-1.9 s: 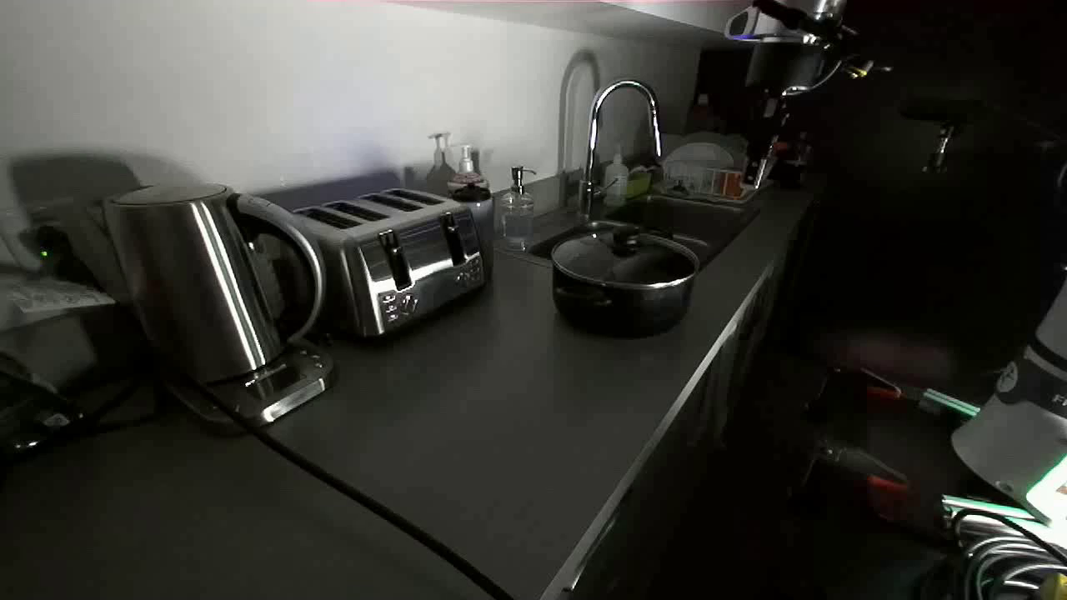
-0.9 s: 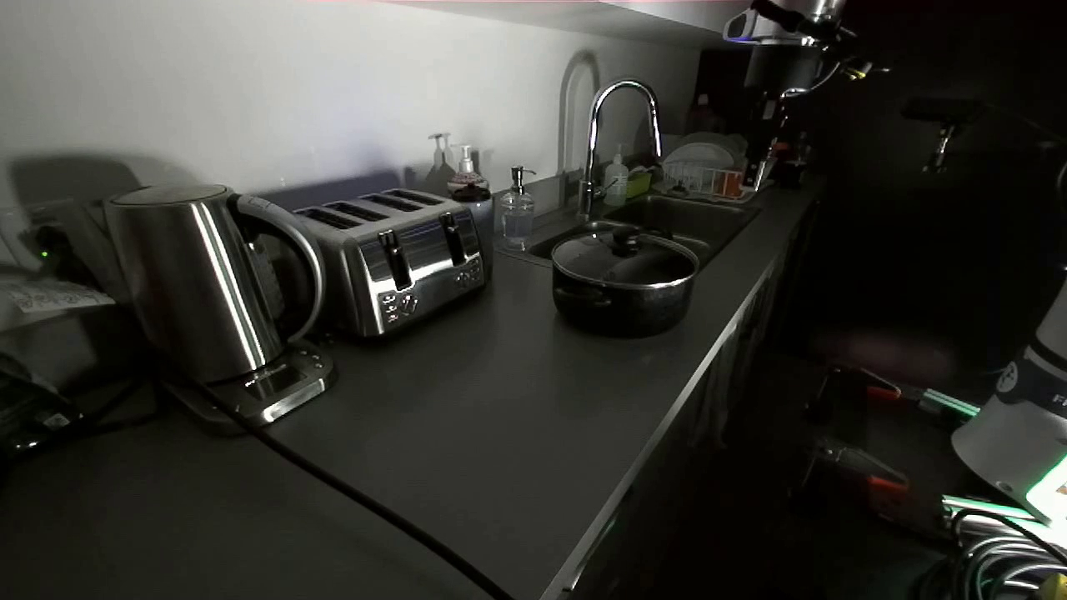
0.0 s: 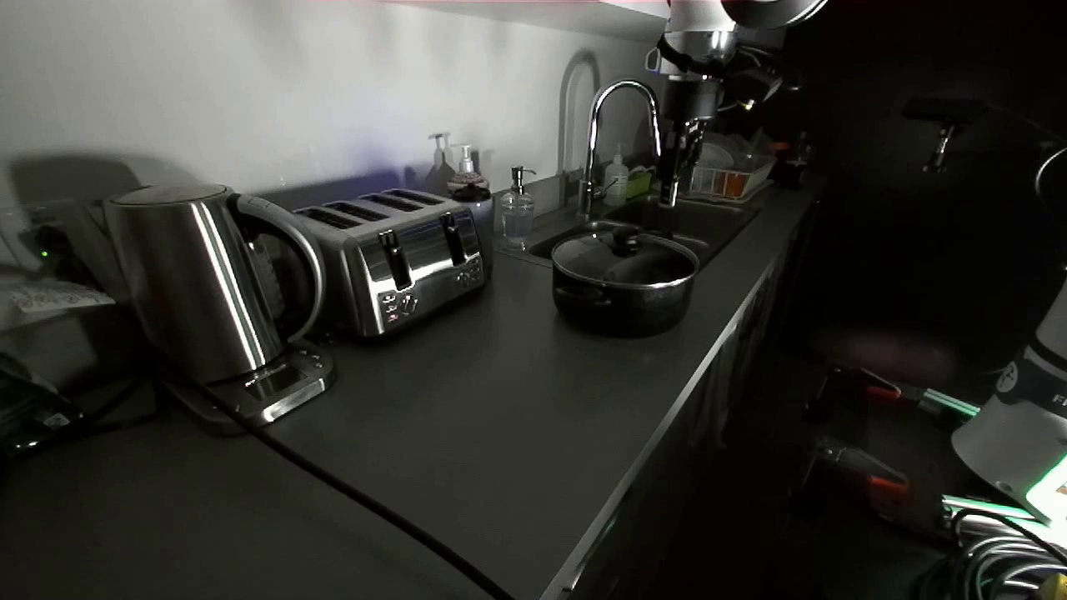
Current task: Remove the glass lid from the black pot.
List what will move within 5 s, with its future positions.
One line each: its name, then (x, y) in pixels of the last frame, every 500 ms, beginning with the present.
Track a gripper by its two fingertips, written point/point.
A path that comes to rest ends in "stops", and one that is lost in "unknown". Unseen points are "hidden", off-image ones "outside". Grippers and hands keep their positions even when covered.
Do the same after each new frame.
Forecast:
glass lid with black knob: (625, 257) (625, 257) (625, 257) (625, 257) (625, 256) (626, 248) (636, 228) (664, 212) (696, 202) (730, 206) (740, 214)
robot gripper: (667, 207)/(684, 195) (631, 221)/(648, 209) (622, 238)/(635, 225) (623, 248)/(632, 234) (627, 250)/(630, 241) (627, 240)/(631, 232) (636, 216)/(642, 210) (666, 201)/(673, 196) (697, 191)/(706, 189) (730, 197)/(741, 195) (739, 203)/(753, 203)

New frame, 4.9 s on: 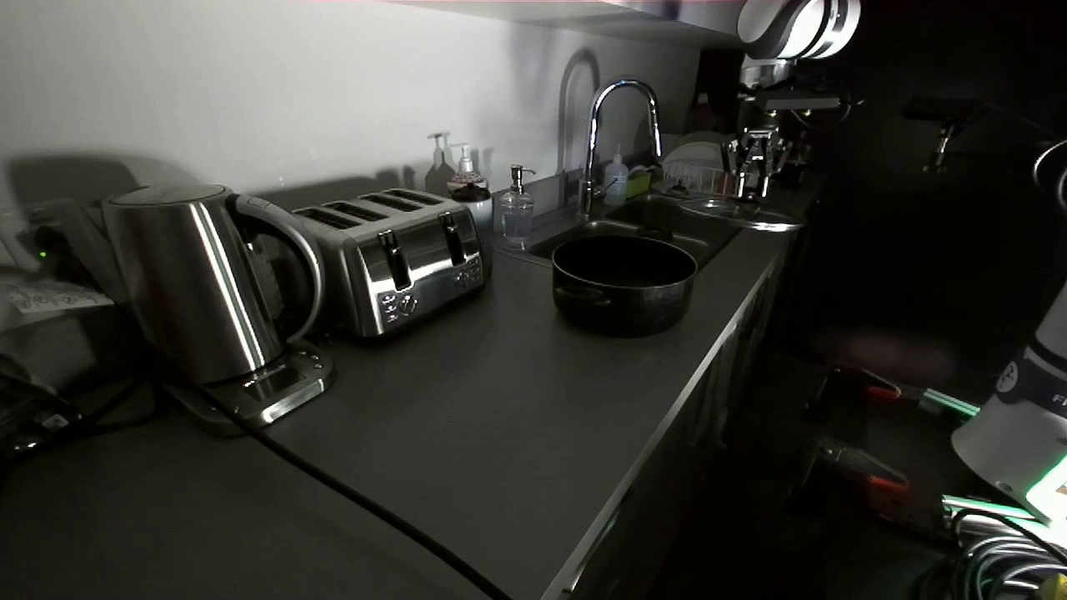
glass lid with black knob: (742, 212) (734, 222) (724, 232) (704, 244) (707, 254) (717, 259) (715, 267) stops
robot gripper: (742, 200)/(755, 200) (733, 210)/(747, 210) (720, 222)/(737, 222) (700, 232)/(719, 232) (702, 241)/(722, 241) (712, 247)/(732, 247) (710, 256)/(730, 256) (708, 263)/(728, 263) (702, 262)/(728, 261) (694, 257)/(733, 255) (689, 245)/(732, 241)

